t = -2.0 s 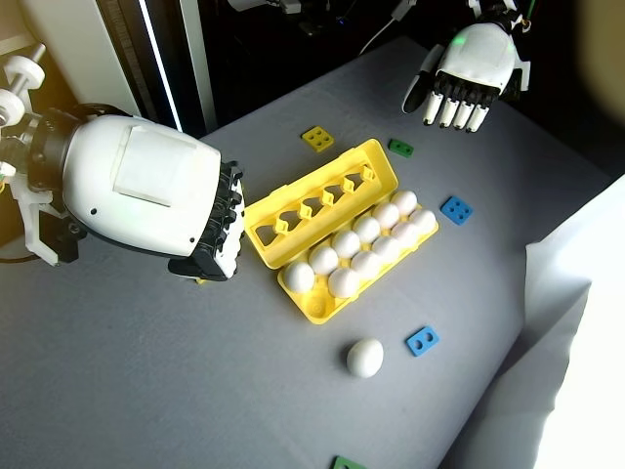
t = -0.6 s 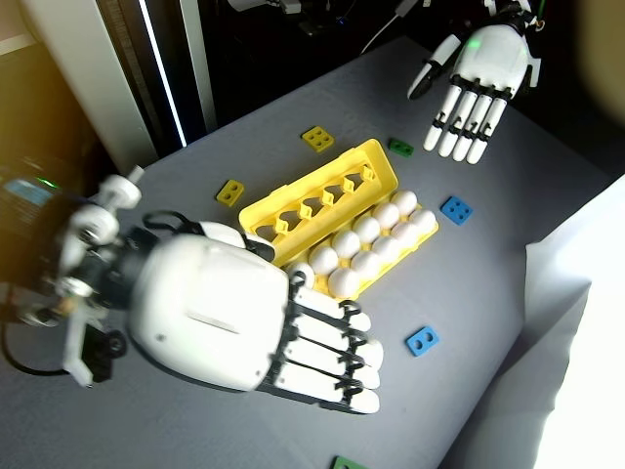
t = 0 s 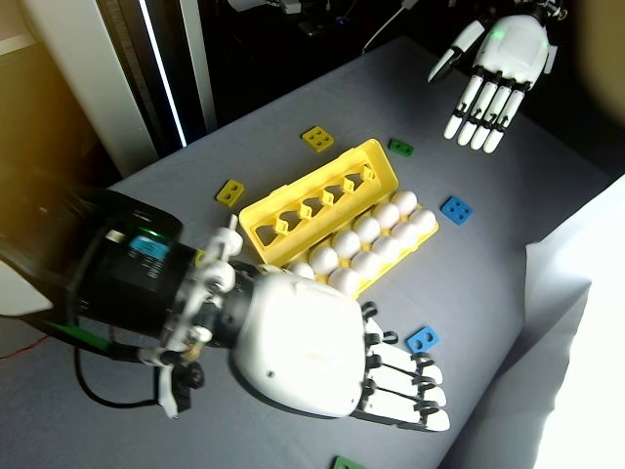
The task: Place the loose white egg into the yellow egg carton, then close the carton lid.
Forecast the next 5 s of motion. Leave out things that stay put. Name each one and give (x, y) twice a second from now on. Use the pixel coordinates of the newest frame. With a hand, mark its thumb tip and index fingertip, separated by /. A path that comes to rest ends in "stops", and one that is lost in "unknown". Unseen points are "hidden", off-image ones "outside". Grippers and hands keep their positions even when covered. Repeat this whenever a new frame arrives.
left robot hand: (330, 315)/(418, 360) (361, 337)/(433, 372) (369, 341)/(435, 373) (359, 342)/(418, 367) (353, 352)/(411, 376) (356, 348)/(406, 368) (352, 349)/(395, 368) (352, 349)/(388, 366) (353, 348)/(385, 363) stops
right robot hand: (431, 80)/(448, 136) (400, 66)/(401, 125) (394, 70)/(389, 128) (391, 77)/(386, 133) stops

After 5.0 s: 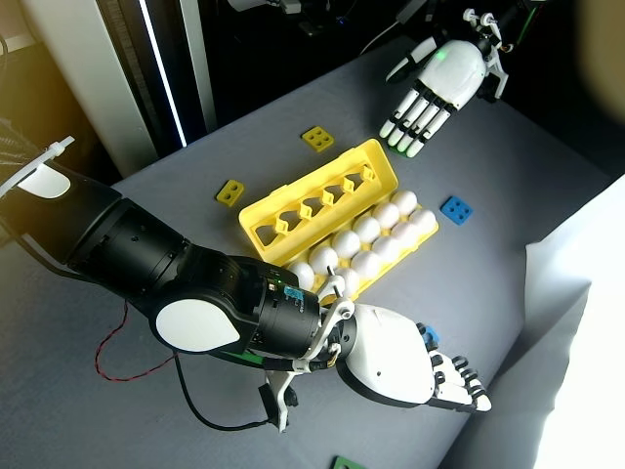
left robot hand: (353, 347)/(384, 362) (353, 347)/(384, 362) (359, 335)/(392, 353) (349, 308)/(381, 324) (331, 300)/(363, 315) (317, 292)/(349, 307) (322, 286)/(354, 301) (319, 276)/(351, 291) (312, 276)/(360, 291) (304, 279)/(372, 294) (283, 250)/(356, 277)
right robot hand: (388, 80)/(382, 135) (386, 80)/(381, 135) (386, 80)/(380, 135) (386, 80)/(381, 136) (386, 81)/(380, 136) (387, 82)/(380, 136) (387, 82)/(380, 136) (386, 82)/(379, 136) (386, 82)/(379, 136) (386, 82)/(379, 136) (370, 78)/(362, 134)

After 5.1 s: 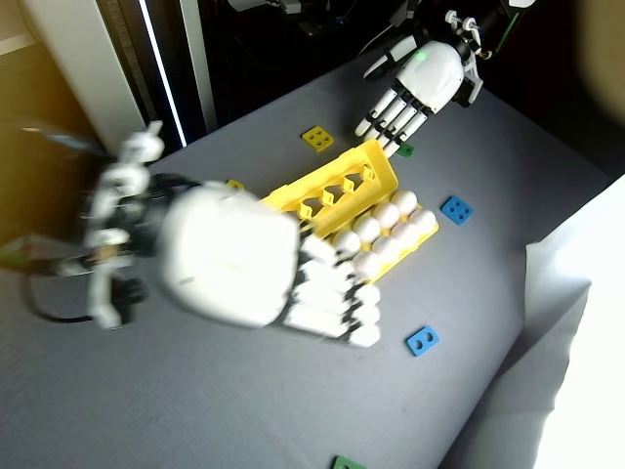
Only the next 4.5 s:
yellow egg carton lid: (318, 203) (318, 203) (323, 200) (354, 236) (362, 250) stops
left robot hand: (278, 242)/(352, 273) (164, 179)/(259, 264) (171, 154)/(270, 238) (179, 152)/(273, 233) (182, 153)/(272, 230) (181, 156)/(271, 231) (182, 151)/(271, 229) (183, 147)/(272, 226) (181, 152)/(259, 228) (178, 161)/(241, 233)
right robot hand: (366, 77)/(357, 134) (359, 86)/(353, 142) (354, 90)/(347, 146) (367, 96)/(362, 153) (369, 116)/(364, 171) (371, 115)/(367, 169) (386, 77)/(383, 129) (400, 41)/(398, 92) (399, 49)/(397, 99) (398, 58)/(400, 105)

